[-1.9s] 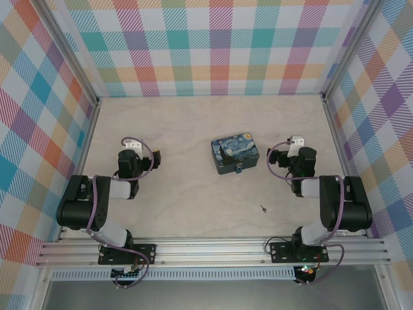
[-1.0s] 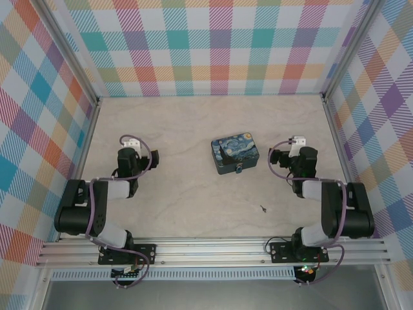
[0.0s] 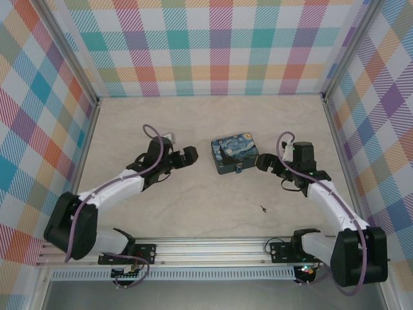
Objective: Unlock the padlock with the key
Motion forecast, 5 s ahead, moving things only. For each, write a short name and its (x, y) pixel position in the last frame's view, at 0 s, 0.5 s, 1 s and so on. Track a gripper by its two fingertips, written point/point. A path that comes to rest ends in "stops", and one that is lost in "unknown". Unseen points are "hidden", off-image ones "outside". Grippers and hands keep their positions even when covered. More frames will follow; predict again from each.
Starry Night tin box: (235, 153) (233, 153) (227, 156) (219, 159) stops
small blue padlock: (239, 169) (238, 169) (229, 172) (216, 176) stops
small metal key: (263, 209) (263, 209) (263, 209) (263, 209) (263, 209) (263, 209) (263, 209) (257, 196) (250, 183) (239, 156) (230, 142)
robot's left gripper: (175, 158)/(194, 152) (192, 157)/(210, 152) (178, 149)/(199, 146) (169, 143)/(192, 140) (166, 141)/(189, 139) (165, 141)/(188, 139) (165, 142)/(188, 140) (164, 142)/(188, 141) (166, 141)/(189, 140) (194, 136)/(207, 134) (218, 141)/(227, 140)
robot's right gripper: (259, 160)/(276, 166) (249, 145)/(265, 151) (229, 158)/(245, 162) (240, 171)/(258, 174) (261, 205)/(273, 210) (262, 208)/(268, 210) (264, 210)/(266, 210) (264, 209)/(264, 209) (254, 190)/(255, 190) (241, 153)/(241, 153) (231, 145)/(231, 145)

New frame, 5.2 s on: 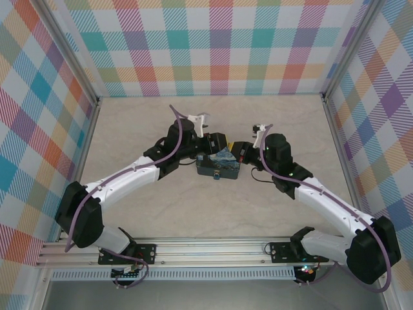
small metal key: (228, 143) (226, 144) (224, 145) (221, 146) (219, 146) (218, 146) (217, 146) (224, 148) stops
robot's left gripper: (221, 140)/(227, 139) (225, 139)/(225, 139) (217, 135)/(218, 135) (221, 138)/(221, 138) (221, 139)/(221, 139) (221, 139)/(221, 139) (221, 138)/(221, 139) (209, 131)/(219, 138) (189, 164)/(205, 168) (199, 176)/(213, 179) (203, 170)/(218, 172)
robot's right gripper: (230, 145)/(230, 145) (228, 146)/(229, 146) (233, 145)/(240, 145) (226, 150)/(227, 144) (221, 151)/(221, 147) (219, 149)/(219, 147) (219, 149)/(219, 148) (222, 151)/(222, 151) (232, 155)/(232, 155) (227, 154)/(227, 154) (227, 154)/(227, 154)

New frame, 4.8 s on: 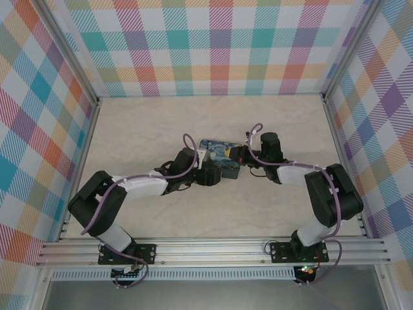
small metal key: (226, 150) (225, 150) (225, 150) (225, 150) (225, 151) (225, 151) (225, 151) (226, 151) (229, 149) (234, 169) (235, 184)
robot's left gripper: (205, 173)/(219, 175) (199, 164)/(213, 166) (199, 168)/(212, 172) (205, 168)/(216, 173) (209, 169)/(217, 173) (212, 169)/(218, 172) (212, 168)/(218, 170) (214, 168)/(219, 169) (214, 167)/(218, 169) (217, 168)/(220, 168) (220, 168)/(223, 167)
robot's right gripper: (227, 153)/(227, 153) (226, 155)/(226, 155) (226, 155)/(226, 155) (226, 155)/(226, 155) (226, 156)/(226, 156) (226, 156)/(226, 156) (226, 156)/(226, 156) (226, 155)/(227, 155) (228, 155)/(228, 155) (239, 173)/(239, 173) (236, 189)/(237, 189)

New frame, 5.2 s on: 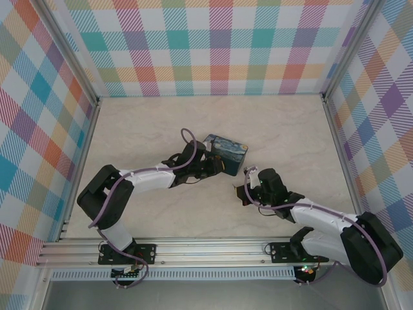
Starry Night tin box: (225, 154) (223, 154) (222, 154) (222, 154) (222, 154) (221, 154) (219, 153) stops
small metal key: (234, 186) (229, 179) (228, 174) (227, 172) (227, 171) (226, 170) (225, 169) (225, 168) (226, 167) (225, 165) (225, 169)
robot's right gripper: (236, 189)/(236, 189) (230, 180)/(230, 180) (228, 176)/(228, 176) (228, 175)/(228, 174) (228, 174)/(228, 174) (227, 173)/(227, 173) (226, 172)/(227, 172) (226, 170)/(226, 170) stops

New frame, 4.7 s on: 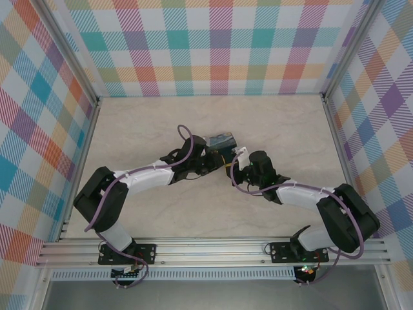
small metal key: (225, 165) (225, 171) (224, 178) (224, 181) (223, 181) (223, 181) (222, 181) (222, 181) stops
robot's left gripper: (221, 164)/(224, 163) (222, 168)/(225, 166) (219, 168)/(229, 163) (210, 176)/(218, 171) (213, 180)/(217, 175) (216, 181)/(220, 176) (218, 178)/(221, 172) (211, 182)/(216, 176) (206, 179)/(212, 170) (208, 186)/(213, 178) (212, 182)/(216, 175)
robot's right gripper: (225, 167)/(225, 167) (226, 171)/(226, 171) (227, 179)/(228, 179) (224, 184)/(224, 184) (222, 183)/(222, 183) (222, 182)/(222, 183) (223, 181)/(223, 181) (221, 181)/(221, 181) stops

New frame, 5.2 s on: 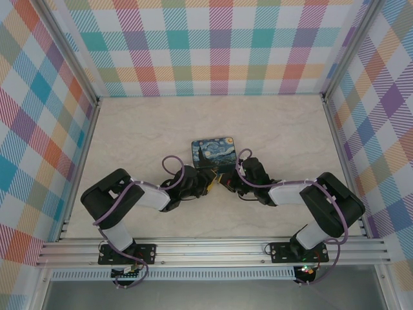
robot's left gripper: (213, 182)/(216, 176) (216, 178)/(218, 173) (218, 174)/(219, 173) stops
robot's right gripper: (219, 180)/(219, 181) (219, 180)/(219, 181) (221, 178)/(223, 180) (230, 174)/(238, 178) (237, 160)/(257, 153) (234, 172)/(252, 154) (229, 190)/(235, 176) (224, 187)/(228, 176) (222, 182)/(225, 175) (221, 180)/(223, 176) (222, 176)/(222, 175)

